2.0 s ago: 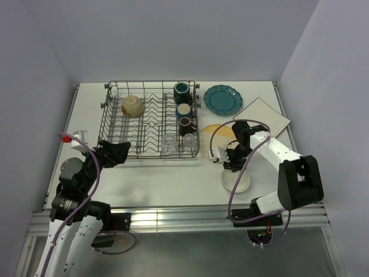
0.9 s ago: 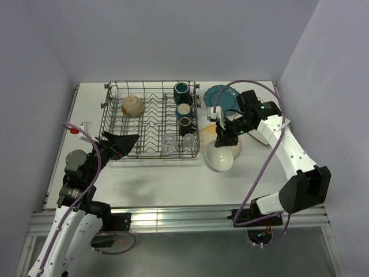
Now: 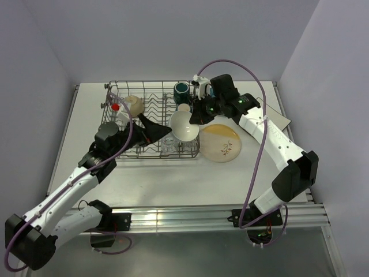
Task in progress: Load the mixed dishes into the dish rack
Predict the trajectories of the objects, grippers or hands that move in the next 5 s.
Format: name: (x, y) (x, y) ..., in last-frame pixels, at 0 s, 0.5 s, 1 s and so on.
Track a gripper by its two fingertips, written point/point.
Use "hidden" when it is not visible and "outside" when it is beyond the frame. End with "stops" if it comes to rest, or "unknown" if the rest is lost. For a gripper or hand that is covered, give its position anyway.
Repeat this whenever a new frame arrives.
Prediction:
white bowl: (184, 126) (182, 126) (180, 125) (182, 129) (184, 132) (182, 140) (181, 148) (181, 154) (180, 157) stops
robot's left gripper: (161, 132)/(170, 128) (164, 129)/(175, 125) (152, 124)/(167, 127) (150, 115)/(161, 141) (168, 127)/(166, 149) (177, 137)/(171, 157) (179, 144)/(170, 163) (180, 146)/(170, 163) (181, 147)/(172, 163) (181, 148)/(172, 165) (182, 147)/(174, 168)
robot's right gripper: (190, 121)/(191, 121) (188, 121)/(188, 121) (187, 121)/(188, 120) (183, 119)/(184, 118) (185, 124)/(185, 123) (181, 133)/(181, 133) (177, 142)/(177, 142) (175, 148)/(175, 147) (175, 151)/(175, 151) (174, 153)/(174, 152) (175, 157)/(175, 157)

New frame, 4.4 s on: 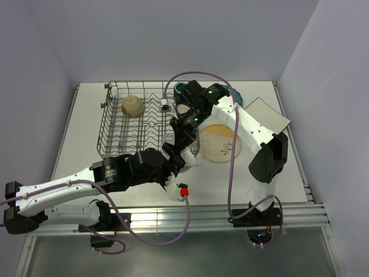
robot's right gripper: (174, 153)/(174, 152) (175, 157)/(175, 156) (175, 157)/(175, 157) (176, 158)/(176, 157) (175, 159)/(175, 159) (176, 158)/(176, 158) (176, 158)/(176, 158) (177, 158)/(177, 158) (176, 159)/(177, 158) (179, 156)/(179, 154) (181, 151)/(182, 149)

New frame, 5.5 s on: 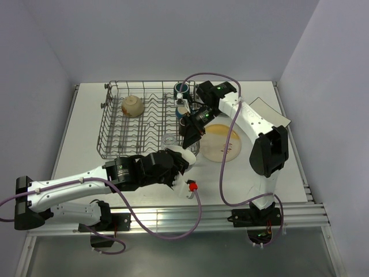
white bowl: (181, 159) (181, 158) (181, 157) (174, 141) (158, 116) (137, 98) (128, 102) (132, 111) (134, 119) (137, 118) (140, 117)
robot's left gripper: (180, 154)/(175, 168) (180, 155)/(175, 169) (180, 153)/(178, 167) (178, 137)/(179, 152) (165, 113)/(173, 125) (136, 95)/(148, 96) (129, 102)/(136, 97) (131, 105)/(135, 98) (135, 109)/(135, 107) (137, 108)/(137, 108) (138, 111)/(138, 111)
robot's right gripper: (183, 148)/(184, 145) (189, 139)/(190, 135) (198, 124)/(200, 121) (203, 120)/(205, 118) (206, 123)/(208, 122) (206, 127)/(208, 126) (207, 129)/(208, 128) stops

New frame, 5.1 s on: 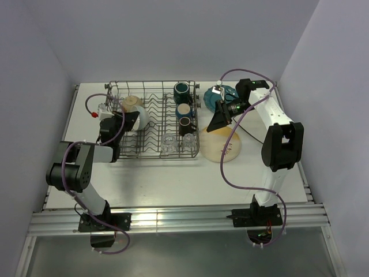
white bowl: (140, 118) (136, 121) (133, 124) (135, 126) stops
robot's left gripper: (138, 112)/(138, 112) (135, 115)/(135, 115) (132, 119)/(132, 119) (132, 118)/(132, 118) (132, 118)/(132, 118) (133, 118)/(133, 118) (132, 117)/(132, 117) (133, 119)/(133, 119) (134, 119)/(134, 119) (133, 118)/(133, 118) (132, 116)/(132, 116)
robot's right gripper: (207, 130)/(209, 130) (207, 131)/(208, 130) (205, 133)/(206, 132) (189, 140)/(192, 136) (143, 125)/(157, 120) (135, 123)/(150, 120) (134, 126)/(149, 124) (135, 129)/(149, 126) (133, 129)/(147, 127) stops

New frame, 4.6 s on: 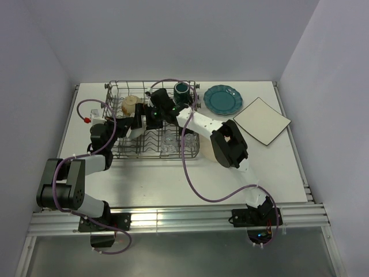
robot's left gripper: (133, 118)/(133, 118) (132, 115)/(132, 115) (132, 114)/(132, 114) (126, 115)/(127, 114) (116, 130)/(126, 125) (119, 146)/(133, 143) (128, 137)/(140, 139) (125, 132)/(136, 134) (130, 132)/(139, 136) (134, 131)/(138, 133) (131, 129)/(139, 133)
robot's right gripper: (132, 128)/(146, 129) (132, 127)/(147, 129) (131, 124)/(145, 126) (133, 124)/(145, 125) (135, 125)/(145, 124) (133, 127)/(141, 125) (131, 125)/(140, 124) (131, 125)/(140, 123) (131, 125)/(140, 123) (132, 122)/(142, 121) (135, 120)/(144, 120)

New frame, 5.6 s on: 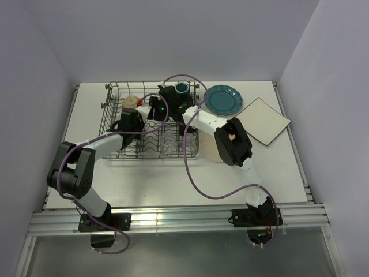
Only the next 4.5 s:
white bowl: (130, 126) (129, 122) (130, 120) (134, 118) (134, 116) (133, 116) (133, 116) stops
robot's left gripper: (135, 129)/(137, 130) (132, 124)/(133, 124) (137, 117)/(138, 116) (137, 112)/(137, 112) (135, 109)/(135, 109) (134, 109)/(134, 108) (135, 109)/(135, 108) (135, 111)/(135, 110) stops
robot's right gripper: (144, 118)/(153, 119) (142, 115)/(151, 116) (143, 119)/(151, 116) (147, 124)/(153, 114) (136, 127)/(146, 114) (130, 114)/(144, 103) (131, 121)/(145, 109) (131, 122)/(144, 111) stops

